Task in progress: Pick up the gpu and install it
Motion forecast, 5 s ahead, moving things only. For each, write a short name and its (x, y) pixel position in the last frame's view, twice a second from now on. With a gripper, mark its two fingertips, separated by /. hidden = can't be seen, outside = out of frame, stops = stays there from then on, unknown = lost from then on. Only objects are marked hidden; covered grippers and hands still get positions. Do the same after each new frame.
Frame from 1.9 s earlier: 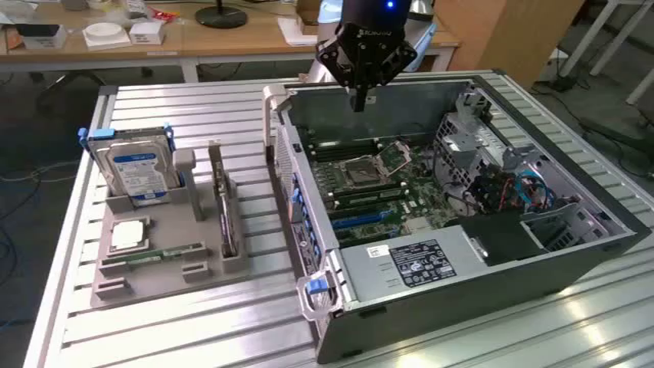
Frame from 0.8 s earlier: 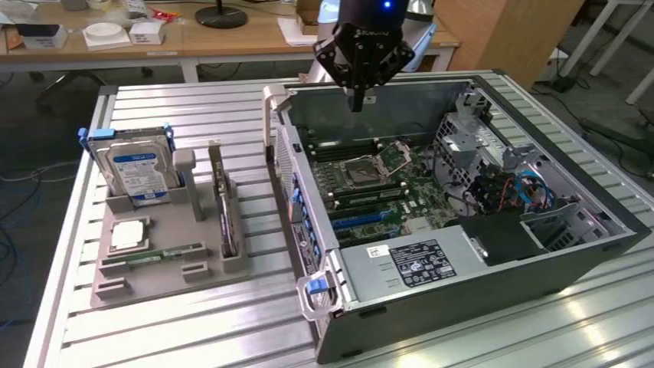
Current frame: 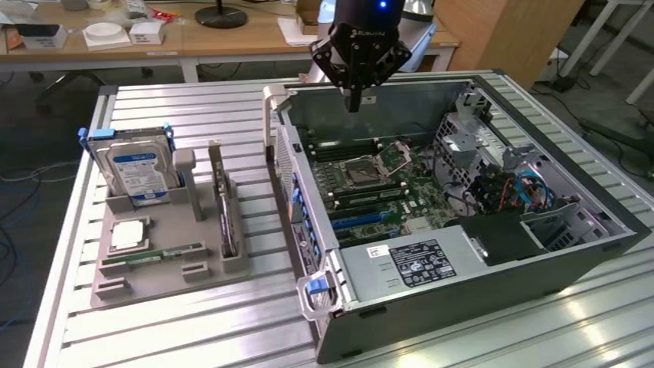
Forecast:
gripper: (350, 110)/(350, 110) (348, 110)/(348, 110) (346, 111)/(345, 111) (343, 111)/(343, 111) (340, 111)/(339, 111) (336, 112)/(335, 112) (332, 112)/(332, 112) (328, 112)/(328, 112) (324, 113)/(324, 113) (321, 113)/(321, 113) (318, 113)/(317, 113)

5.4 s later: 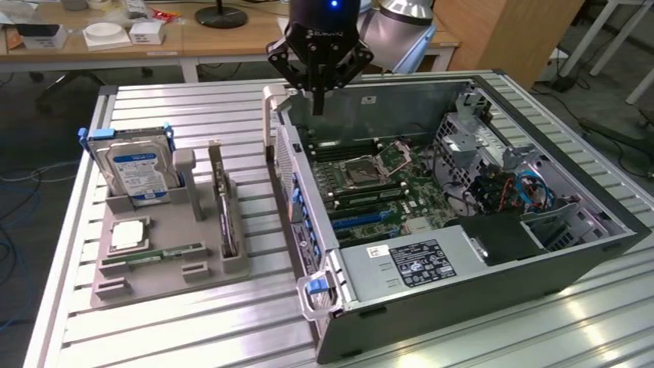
gripper: (315, 114)/(315, 114) (313, 114)/(313, 114) (310, 114)/(310, 114) (308, 114)/(308, 114) (306, 114)/(306, 114) (304, 115)/(304, 115) (302, 115)/(302, 115) (299, 115)/(299, 115) (297, 115)/(297, 115) stops

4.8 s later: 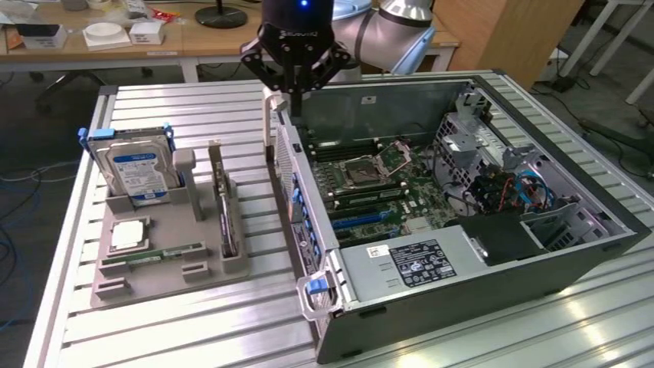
gripper: (294, 116)/(294, 116) (292, 116)/(292, 116) (290, 116)/(290, 116) (287, 116)/(287, 116) (285, 116)/(285, 116) (282, 117)/(282, 117) (280, 117)/(280, 117) (277, 117)/(277, 117) (275, 117)/(275, 117) (272, 118)/(272, 118) (269, 118)/(269, 118)

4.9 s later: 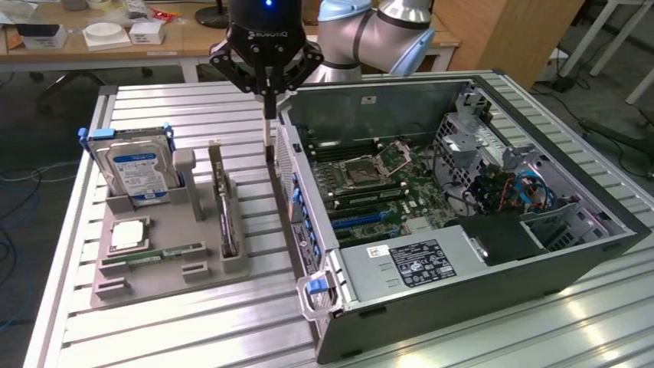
gripper: (270, 118)/(270, 118) (267, 118)/(267, 118) (264, 118)/(264, 118) (262, 119)/(262, 119) (259, 119)/(259, 119) (256, 119)/(256, 119) (254, 120)/(253, 120) (250, 120)/(250, 120) (247, 120)/(246, 120) (243, 121)/(242, 121) (239, 121)/(239, 121)

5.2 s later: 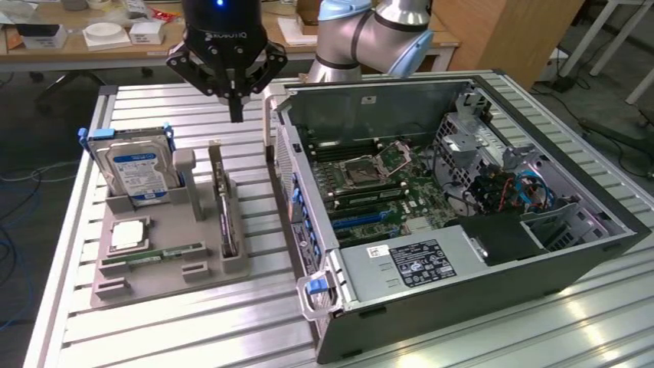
gripper: (237, 121)/(237, 121) (234, 122)/(234, 122) (230, 122)/(230, 122) (227, 122)/(227, 122) (223, 123)/(222, 123) (218, 123)/(218, 123) (211, 124)/(211, 124) (205, 125)/(205, 125) stops

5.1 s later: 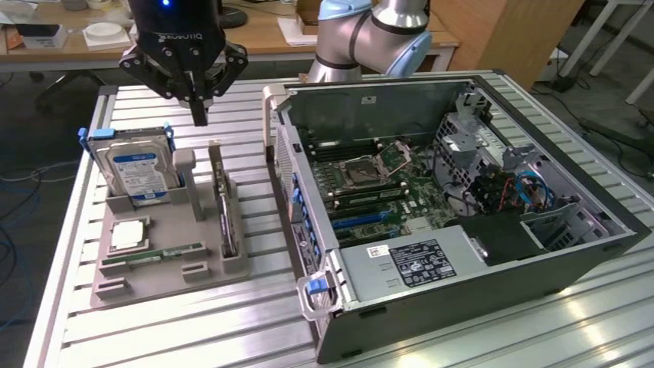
gripper: (202, 125)/(202, 125) (204, 125)/(199, 125) (212, 124)/(192, 126) (219, 123)/(184, 125) (221, 122)/(180, 125) (221, 125)/(180, 129) (222, 130)/(181, 134) (223, 136)/(182, 140) (224, 141)/(184, 145) (226, 144)/(186, 148) (227, 149)/(187, 153)

